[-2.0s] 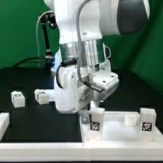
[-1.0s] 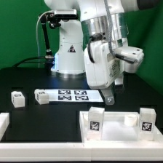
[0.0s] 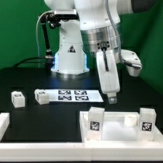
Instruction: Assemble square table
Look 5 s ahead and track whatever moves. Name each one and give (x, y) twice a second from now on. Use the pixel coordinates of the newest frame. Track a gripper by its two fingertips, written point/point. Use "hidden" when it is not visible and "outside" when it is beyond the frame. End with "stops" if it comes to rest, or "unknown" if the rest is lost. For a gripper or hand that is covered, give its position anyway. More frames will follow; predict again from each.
white square tabletop: (116, 131) (116, 131) (116, 131) (116, 131) (116, 131) (116, 131) (111, 129) (99, 125) (85, 121) (100, 118) (101, 116)
white table leg: (96, 124) (96, 124) (96, 124) (96, 124) (96, 124) (96, 124) (94, 123) (89, 121) (93, 115) (121, 108) (131, 104)
white table leg: (147, 125) (147, 125) (147, 125) (147, 125) (147, 125) (147, 125) (142, 122) (131, 115) (117, 104) (116, 99) (110, 95)
gripper: (111, 90)/(113, 101) (111, 94)/(113, 104) (110, 108)/(113, 118) (103, 113)/(105, 124) (104, 117)/(104, 120) (104, 118)/(104, 119) (100, 117)/(100, 118) (74, 113)/(75, 114) (60, 113)/(62, 114) (55, 115)/(57, 115) (75, 118)/(77, 117)

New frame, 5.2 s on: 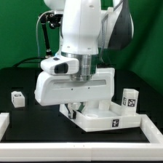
white square tabletop: (99, 115) (80, 114) (88, 120) (101, 124) (110, 126) (116, 129) (116, 130) stops
white table leg: (130, 103) (108, 99) (106, 97) (116, 101) (126, 102) (132, 103) (132, 105) (132, 107) stops
white table leg: (105, 94) (76, 91) (66, 97) (74, 100) (84, 101) (90, 103) (90, 105) (90, 106) stops
gripper: (74, 118)/(76, 117) (75, 122)/(76, 122) (92, 130)/(92, 129) (110, 136)/(109, 135) (125, 137)/(124, 136) (129, 140)/(129, 139) (129, 143)/(126, 139) (131, 147)/(124, 136) (129, 147)/(122, 135) (95, 108)/(93, 100) (90, 108)/(98, 103)

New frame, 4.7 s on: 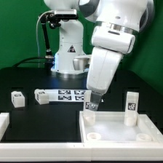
white table leg: (42, 97) (42, 97) (42, 97) (42, 97) (42, 97) (42, 97) (42, 97) (42, 97) (42, 96) (43, 96) (44, 94)
gripper: (94, 109)/(96, 102) (75, 100)/(87, 96) (54, 96)/(75, 95) (43, 95)/(64, 93) (36, 87)/(56, 84) (37, 88)/(56, 85) (37, 89)/(56, 85) (33, 94)/(52, 92) (34, 97)/(52, 94) (39, 96)/(47, 95) (39, 96)/(47, 95)

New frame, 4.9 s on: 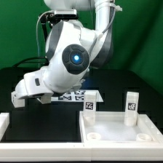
white table leg: (43, 96) (50, 84) (56, 72) (57, 72) (75, 72) (89, 73) (101, 75) (117, 81) (132, 88) (140, 100) (145, 104)
gripper: (39, 96)/(47, 95) (42, 84)/(51, 83) (50, 77)/(59, 76) (51, 71)/(61, 70) (70, 69)/(81, 69) (94, 69)/(106, 69) (94, 71)/(106, 71) (114, 83)/(127, 82) (123, 82)/(136, 81) (136, 98)/(149, 97) (138, 100)/(152, 99)

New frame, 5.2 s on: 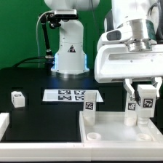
white table leg: (145, 104) (145, 115) (148, 117) (148, 118) (147, 120) (146, 121) stops
gripper: (139, 99)/(152, 99) (138, 108)/(151, 108) (140, 113)/(153, 112) (142, 111)/(155, 111) (141, 111)/(154, 111) (139, 117)/(152, 117) (140, 117)/(152, 117) (132, 118)/(160, 117) (131, 118)/(159, 117) (133, 107)/(161, 105) (127, 109)/(156, 106)

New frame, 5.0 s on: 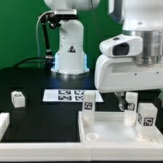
gripper: (127, 109)/(156, 106) (132, 112)/(162, 111) (138, 119)/outside (143, 118)/(157, 120) (139, 117)/(150, 122) (132, 116)/(137, 120) (135, 113)/(139, 119) (132, 108)/(153, 120) (136, 110)/outside (139, 112)/(161, 118) (145, 113)/(156, 118)

